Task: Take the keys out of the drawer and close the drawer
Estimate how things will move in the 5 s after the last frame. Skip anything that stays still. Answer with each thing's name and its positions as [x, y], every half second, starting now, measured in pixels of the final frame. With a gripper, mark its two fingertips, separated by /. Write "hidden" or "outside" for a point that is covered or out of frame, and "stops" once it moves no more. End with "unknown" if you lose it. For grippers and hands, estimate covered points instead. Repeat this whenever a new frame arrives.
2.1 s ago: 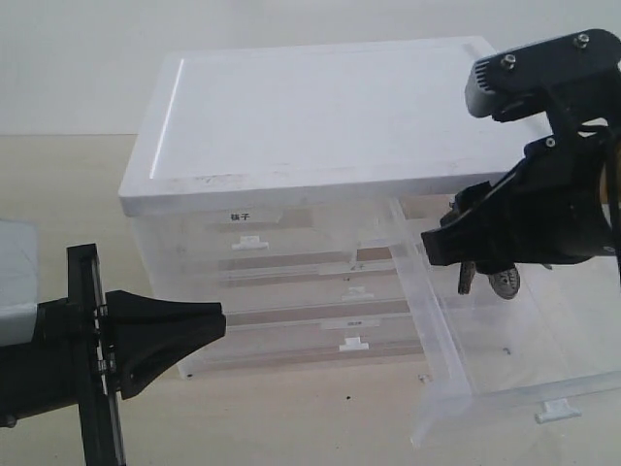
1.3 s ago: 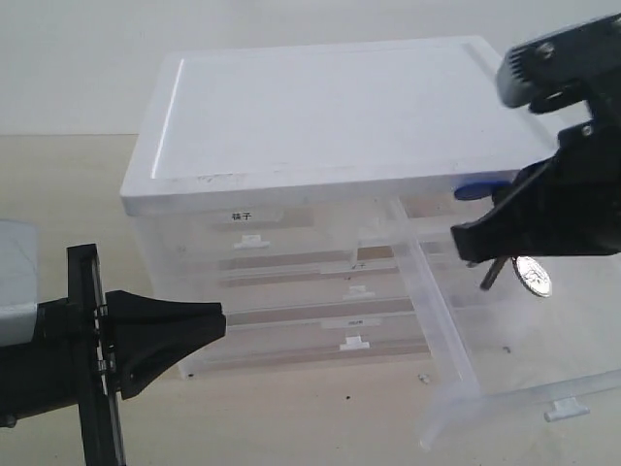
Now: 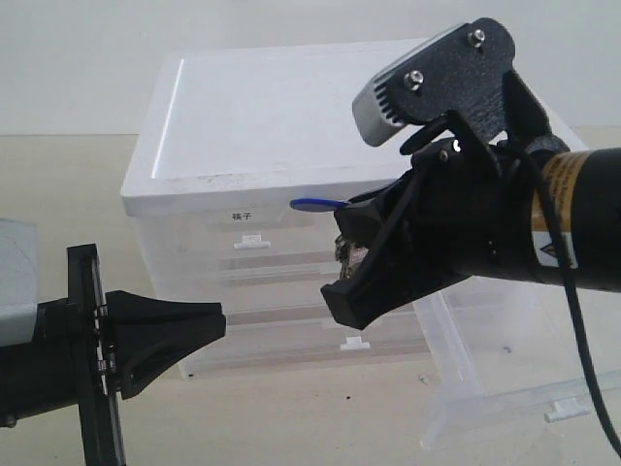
bunch of keys with blue fob: [347, 249] [372, 394] [372, 400] [373, 405] stops
small clear plastic drawer: [530, 311] [530, 311] [530, 311] [530, 311] [522, 302] [488, 257] [468, 223] [466, 219] [461, 208] [456, 198] [455, 197]
robot's right gripper: [348, 216]/[348, 216] [333, 243]/[382, 205] [394, 135]/[399, 132] [519, 414]/[520, 409] [571, 456]/[571, 451] [539, 345]/[540, 342] [528, 229]/[529, 227] [507, 281]/[507, 278] [526, 249]/[526, 247] [508, 191]/[508, 189] [459, 214]/[460, 212]

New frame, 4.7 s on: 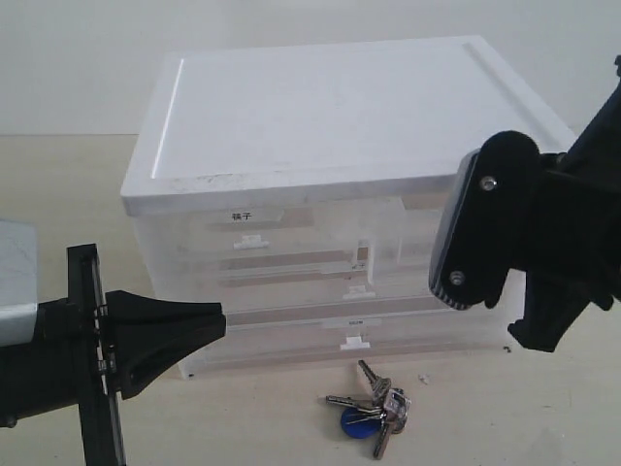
small clear plastic drawer: [455, 197] [455, 197] [449, 189] [447, 186] [446, 185] [447, 182] [447, 182] [447, 182] [447, 182] [411, 185] [402, 186]
white-topped plastic drawer cabinet: [353, 205] [353, 205] [353, 205] [353, 205] [353, 205] [354, 202] [354, 201] [354, 201] [353, 201] [314, 202] [305, 202]
robot's right gripper: [511, 175]/[511, 173] [470, 240]/[470, 238] [492, 199]/[493, 197] [477, 198]/[477, 196] [439, 208]/[440, 206] [452, 222]/[453, 221] [484, 143]/[485, 142] outside [560, 105]/[560, 105] [508, 116]/[508, 116] [546, 57]/[546, 57]

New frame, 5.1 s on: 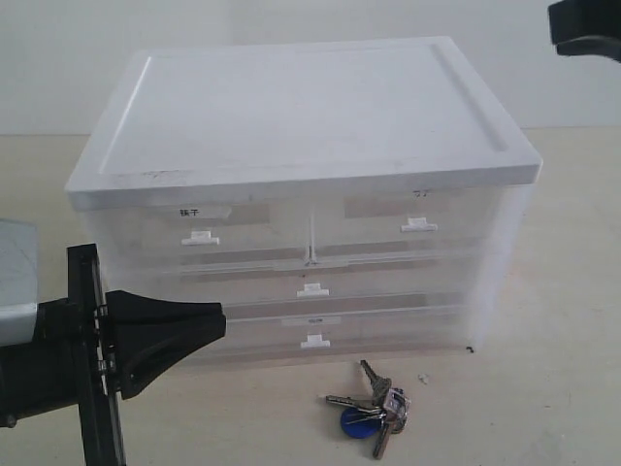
robot's left gripper: [223, 315]/[224, 320] [225, 322]/[226, 326] [196, 352]/[196, 359] outside outside stops
robot's right gripper: [565, 32]/[565, 32] outside outside outside outside outside outside outside outside outside outside

